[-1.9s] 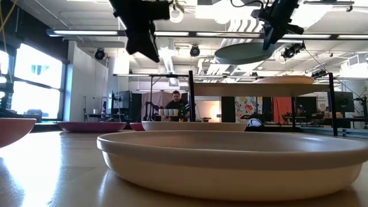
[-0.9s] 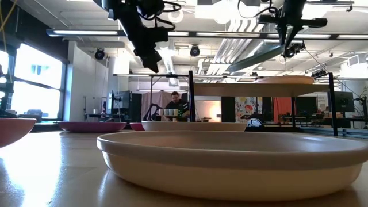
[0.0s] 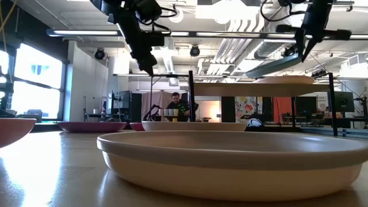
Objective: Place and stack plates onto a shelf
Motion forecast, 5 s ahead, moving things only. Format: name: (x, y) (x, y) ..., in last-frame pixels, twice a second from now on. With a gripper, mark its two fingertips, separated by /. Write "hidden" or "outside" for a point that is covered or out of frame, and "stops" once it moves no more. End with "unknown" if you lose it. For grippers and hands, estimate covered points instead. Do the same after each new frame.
pale green plate: (274, 67) (276, 70) (278, 72) (278, 72) (277, 72) (275, 72) (275, 72) (275, 72) (272, 75) (273, 78) (273, 78)
peach plate: (283, 81) (282, 81) (281, 81) (280, 81) (278, 80) (277, 80) (277, 80) (277, 80) (273, 81) stops
robot's right gripper: (301, 63)/(301, 63) (305, 70)/(305, 70) (306, 70)/(306, 70) (306, 70)/(306, 70) (306, 70)/(306, 70) (305, 70)/(305, 70) (309, 71)/(309, 71) (302, 71)/(302, 71) (298, 74)/(299, 74) (296, 73)/(302, 74) (287, 69)/(296, 71)

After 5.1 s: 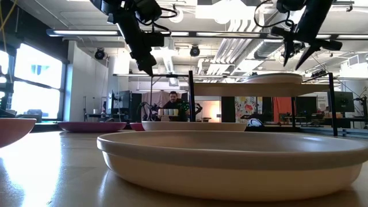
robot's left gripper: (150, 71)/(152, 74) (150, 71)/(152, 74) (150, 71)/(152, 74) (154, 71)/(157, 73) (161, 72)/(165, 72) (174, 68)/(177, 64) (172, 63)/(176, 57) (167, 76)/(173, 68) (170, 106)/(178, 99) (158, 113)/(165, 105) (154, 128)/(162, 122)
robot's right gripper: (284, 67)/(293, 70) (259, 40)/(265, 48) (254, 26)/(255, 37) (279, 32)/(279, 43) (293, 32)/(292, 43) (290, 38)/(295, 47) (287, 41)/(292, 50) (285, 44)/(289, 52) stops

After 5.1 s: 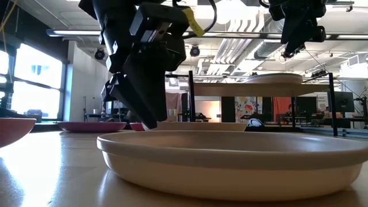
beige rimmed plate: (233, 164) (233, 164) (233, 164) (209, 163) (198, 105) (203, 57) (198, 49) (188, 41) (186, 45) stops
robot's left gripper: (155, 128)/(162, 122) (154, 143)/(162, 138) (152, 145)/(160, 141) (157, 143)/(158, 143) (154, 125)/(154, 125) (166, 79)/(166, 79) (168, 56)/(168, 56) (164, 39)/(164, 39) (160, 38)/(160, 38) (163, 39)/(163, 39) (164, 38)/(164, 38)
robot's right gripper: (283, 45)/(287, 53) (283, 45)/(287, 53) (282, 46)/(287, 53) (282, 46)/(286, 53) (276, 42)/(281, 50) (250, 19)/(253, 29) outside/(226, 1) (225, 8)/(228, 14) (218, 29)/(222, 34) (212, 41)/(217, 46) (212, 43)/(213, 44)

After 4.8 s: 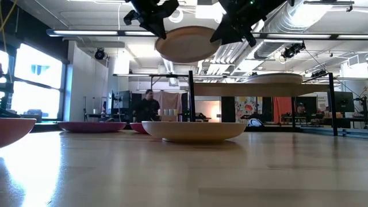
beige rimmed plate: (188, 44) (189, 45) (191, 48) (199, 41) (237, 40) (263, 46) (270, 56) (270, 65) (270, 71) stops
robot's left gripper: (164, 39)/(164, 39) (164, 38)/(165, 38) (168, 42)/(169, 42) (167, 41)/(171, 39) (170, 28)/(174, 26) (168, 30)/(171, 28) stops
robot's right gripper: (211, 42)/(214, 45) (212, 44)/(213, 44) (215, 48)/(215, 48) (224, 42)/(224, 42) (261, 39)/(261, 39) (290, 45)/(290, 45) (297, 59)/(297, 59) (294, 67)/(294, 67) (293, 73)/(293, 73) (291, 74)/(295, 76) (290, 70)/(297, 75)

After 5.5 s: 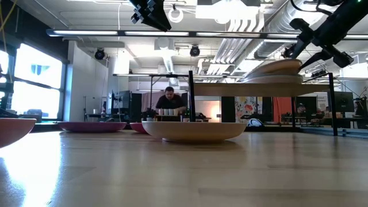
beige rimmed plate: (273, 70) (273, 74) (270, 74) (270, 75) (269, 75) (268, 76) (268, 76) (268, 76) (268, 76) (271, 77) (275, 77)
robot's right gripper: (291, 62)/(298, 69) (294, 64)/(301, 70) (286, 59)/(293, 66) (283, 59)/(290, 65) (283, 65)/(291, 71) (260, 43)/(265, 51) (237, 37)/(242, 44) (233, 51)/(240, 55) (233, 74)/(241, 76) (244, 80)/(252, 81) (249, 79)/(257, 80)

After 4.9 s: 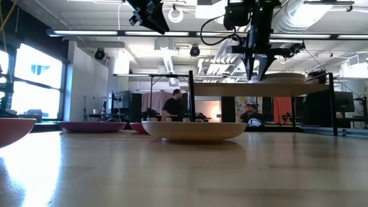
robot's left gripper: (164, 34)/(168, 33) (164, 34)/(168, 32) (157, 41)/(161, 39) (160, 36)/(164, 33) (162, 31)/(166, 27) stops
robot's right gripper: (250, 81)/(258, 81) (249, 59)/(256, 62) (269, 45)/(271, 51) (285, 51)/(282, 57) (322, 88)/(314, 93) outside/(356, 107) outside outside outside outside outside

